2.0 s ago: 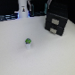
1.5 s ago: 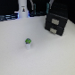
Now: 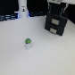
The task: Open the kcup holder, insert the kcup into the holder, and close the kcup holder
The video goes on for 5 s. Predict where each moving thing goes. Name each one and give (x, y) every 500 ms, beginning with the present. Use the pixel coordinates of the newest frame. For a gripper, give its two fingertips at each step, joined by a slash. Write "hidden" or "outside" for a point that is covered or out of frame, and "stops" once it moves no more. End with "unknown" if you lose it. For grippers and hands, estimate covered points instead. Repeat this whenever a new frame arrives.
black k-cup holder drawer with silver handle: (56, 20) (56, 20) (56, 20) (56, 20) (56, 20) (56, 21) (56, 22) (56, 23) (55, 24) (55, 26) (55, 27)
robot gripper: (50, 13)/(60, 16) (52, 16)/(62, 19) (52, 20)/(62, 23) (51, 21)/(60, 24) (51, 22)/(59, 25) (52, 22)/(59, 25) (51, 25)/(58, 28) (50, 28)/(58, 30) (49, 30)/(57, 32) (48, 32)/(57, 35) (47, 34)/(56, 38)

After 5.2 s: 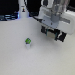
robot gripper: (47, 35)/(56, 39) (46, 32)/(57, 38) (45, 29)/(55, 38) (42, 29)/(48, 40) (39, 31)/(43, 42) (36, 32)/(38, 43) (33, 34)/(33, 45) (29, 37)/(29, 48) (29, 39)/(29, 49) (29, 38)/(29, 47) (28, 38)/(28, 45)

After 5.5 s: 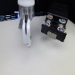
white k-cup with green lid: (28, 41) (34, 29) (40, 21) (45, 17) (49, 17) (50, 17) (50, 15) (52, 12) (56, 14) (56, 17) (56, 18)
robot gripper: (28, 37)/(28, 43) (34, 26)/(34, 31) (39, 18)/(42, 23) (44, 15)/(48, 18) (47, 14)/(52, 17) (48, 15)/(53, 17) (49, 13)/(53, 15) (50, 10)/(55, 12) (54, 11)/(59, 13) (53, 14)/(59, 16) (53, 15)/(59, 17)

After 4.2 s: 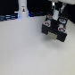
white k-cup with green lid: (56, 15) (55, 18) (56, 18) (56, 18) (55, 20) (55, 22) (55, 23) (55, 24) stops
robot gripper: (54, 12)/(59, 14) (53, 15)/(58, 17) (54, 15)/(59, 17) (54, 15)/(59, 17) (53, 18)/(58, 20) (53, 20)/(58, 22) (52, 20)/(59, 23) (51, 20)/(61, 23) (49, 20)/(61, 23) (46, 23)/(58, 26) (46, 30)/(59, 35)

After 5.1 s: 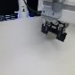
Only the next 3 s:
black k-cup holder drawer with silver handle: (54, 28) (54, 28) (55, 27) (55, 26) (56, 24) (56, 22) (56, 21)
robot gripper: (46, 31)/(59, 37) (47, 35)/(60, 40) (48, 34)/(60, 38) (49, 33)/(60, 36) (50, 31)/(61, 34) (52, 27)/(62, 29) (54, 25)/(63, 26)

